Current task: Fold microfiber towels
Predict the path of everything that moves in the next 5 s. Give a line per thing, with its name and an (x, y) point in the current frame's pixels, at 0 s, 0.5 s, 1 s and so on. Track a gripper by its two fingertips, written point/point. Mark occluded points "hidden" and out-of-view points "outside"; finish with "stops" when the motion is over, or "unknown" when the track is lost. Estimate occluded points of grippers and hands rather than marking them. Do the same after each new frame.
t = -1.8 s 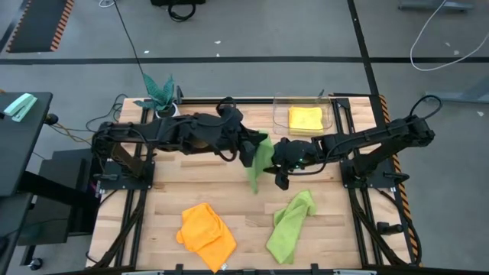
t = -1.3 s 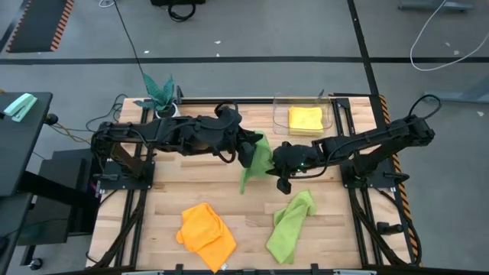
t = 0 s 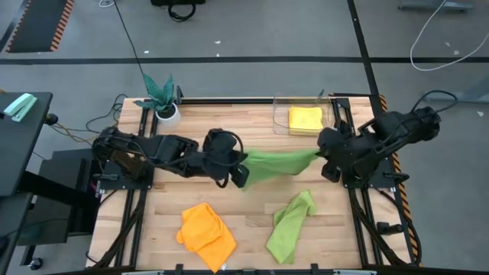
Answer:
green microfiber towel: (276, 164) (270, 146) (264, 124) (258, 113) (254, 125) (248, 122) (240, 108) (236, 108) (237, 118) (237, 134) (231, 150)
robot's left gripper: (247, 152)/(247, 152) (236, 128)/(236, 128) (230, 102)/(230, 102) (219, 84)/(219, 84) (210, 115)/(210, 115) (206, 102)/(206, 102) (195, 75)/(196, 75) (192, 80)/(192, 80) (196, 96)/(196, 96) (189, 125)/(189, 125) (191, 157)/(192, 157)
robot's right gripper: (316, 154)/(316, 154) (314, 129)/(314, 129) (307, 107)/(307, 107) (294, 84)/(294, 84) (285, 125)/(285, 125) (282, 103)/(282, 103) (275, 92)/(275, 92) (271, 90)/(271, 90) (272, 108)/(272, 108) (265, 137)/(265, 137) (266, 168)/(266, 168)

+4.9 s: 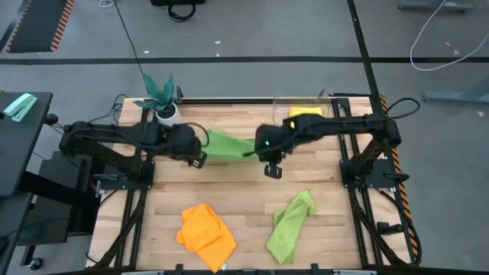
green microfiber towel: (229, 147) (238, 164) (241, 172) (241, 168) (241, 166) (241, 164) (235, 163) (235, 163) (233, 162) stops
robot's left gripper: (191, 151)/(191, 151) (200, 178)/(200, 178) (203, 187)/(203, 188) (203, 166)/(203, 166) (205, 156)/(205, 156) (207, 153)/(208, 153) (202, 149)/(204, 150) (202, 147)/(205, 148) (204, 145)/(208, 146) (201, 139)/(205, 140) (197, 128)/(201, 128)
robot's right gripper: (265, 161)/(265, 161) (278, 195)/(278, 195) (278, 200)/(278, 200) (272, 165)/(272, 165) (272, 157)/(272, 157) (273, 148)/(273, 148) (275, 148)/(278, 145) (263, 154)/(265, 151) (260, 155)/(260, 155) stops

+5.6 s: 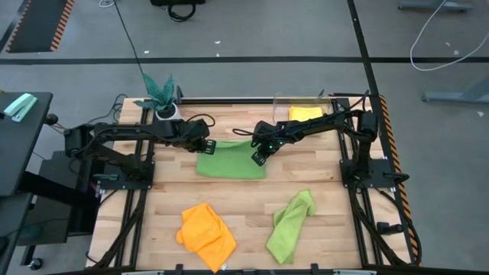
green microfiber towel: (231, 160) (231, 160) (231, 160) (232, 160) (235, 159) (235, 159) (236, 159) (238, 160) (246, 166) stops
robot's left gripper: (203, 147)/(204, 147) (201, 146)/(202, 146) (204, 138)/(204, 138) (208, 134)/(208, 134) (213, 154)/(214, 154) (212, 160)/(212, 160) (212, 167)/(212, 167) (207, 178)/(207, 179) (212, 181)/(212, 181) (203, 165)/(205, 165) (193, 164)/(194, 164)
robot's right gripper: (259, 156)/(259, 156) (258, 157)/(258, 157) (257, 160)/(257, 160) (259, 162)/(259, 162) (270, 155)/(270, 155) (263, 162)/(263, 162) (265, 172)/(265, 172) (275, 183)/(275, 183) (280, 181)/(280, 181) (279, 169)/(281, 167) (288, 173)/(291, 171)

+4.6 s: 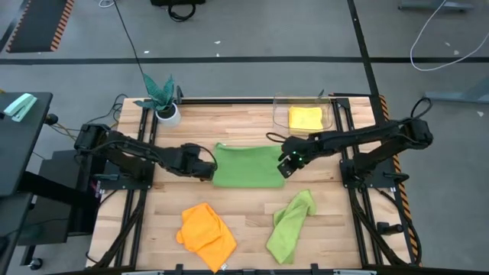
robot's left gripper: (197, 164)/(198, 164) (195, 165)/(197, 165) (198, 167)/(204, 167) (201, 162)/(207, 162) (203, 161)/(210, 162) (210, 160)/(216, 160) (210, 160)/(215, 161) (218, 165)/(221, 166) (216, 166)/(218, 167) (216, 166)/(216, 166) (221, 168)/(221, 168)
robot's right gripper: (283, 170)/(285, 168) (289, 173)/(292, 172) (289, 168)/(293, 168) (283, 167)/(286, 167) (280, 168)/(283, 169) (273, 166)/(276, 167) (268, 165)/(272, 165) (269, 169)/(270, 169) stops

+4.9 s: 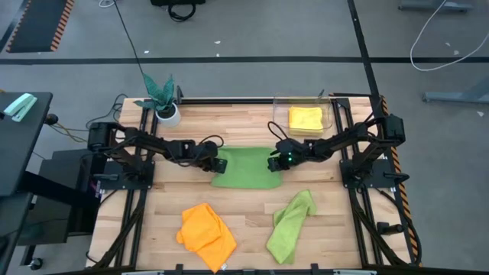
green microfiber towel: (247, 167) (242, 166) (238, 164) (234, 163) (229, 165) (226, 165) (228, 164) (236, 164) (245, 165) (249, 164) (245, 163)
robot's left gripper: (220, 168)/(220, 168) (219, 165)/(219, 165) (223, 161)/(223, 161) (223, 156)/(223, 156) (216, 149)/(217, 149) (201, 153)/(201, 153) (210, 158)/(210, 158) (224, 161)/(225, 161) (246, 157)/(246, 157) (229, 149)/(230, 149) (212, 160)/(213, 161)
robot's right gripper: (269, 167)/(269, 167) (274, 159)/(274, 159) (264, 156)/(264, 156) (242, 163)/(242, 163) (238, 162)/(238, 162) (232, 154)/(232, 154) (241, 155)/(241, 155) (261, 164)/(261, 164) (270, 161)/(270, 161) (267, 156)/(267, 156) (255, 153)/(255, 153)

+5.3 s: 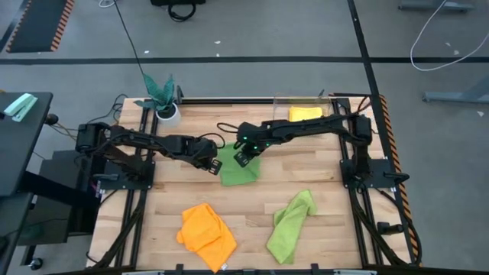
green microfiber towel: (238, 163) (235, 167) (230, 172) (226, 177) (225, 181) (223, 186) (223, 186) (226, 184) (232, 180) (238, 171) (241, 173)
robot's left gripper: (210, 164)/(210, 164) (210, 163)/(211, 163) (209, 162)/(210, 162) (208, 159)/(209, 160) (209, 157)/(210, 157) (193, 179)/(193, 179) (199, 194)/(199, 194) (208, 194)/(209, 195) (220, 192)/(221, 193) (231, 179)/(232, 180) (234, 186)/(235, 186)
robot's right gripper: (243, 156)/(243, 156) (236, 164)/(236, 164) (226, 168)/(228, 166) (222, 181)/(226, 176) (225, 177)/(229, 172) (224, 173)/(228, 168) (223, 172)/(227, 167) (223, 169)/(227, 164) (229, 164)/(233, 160) (233, 161)/(237, 157) (233, 170)/(237, 166)

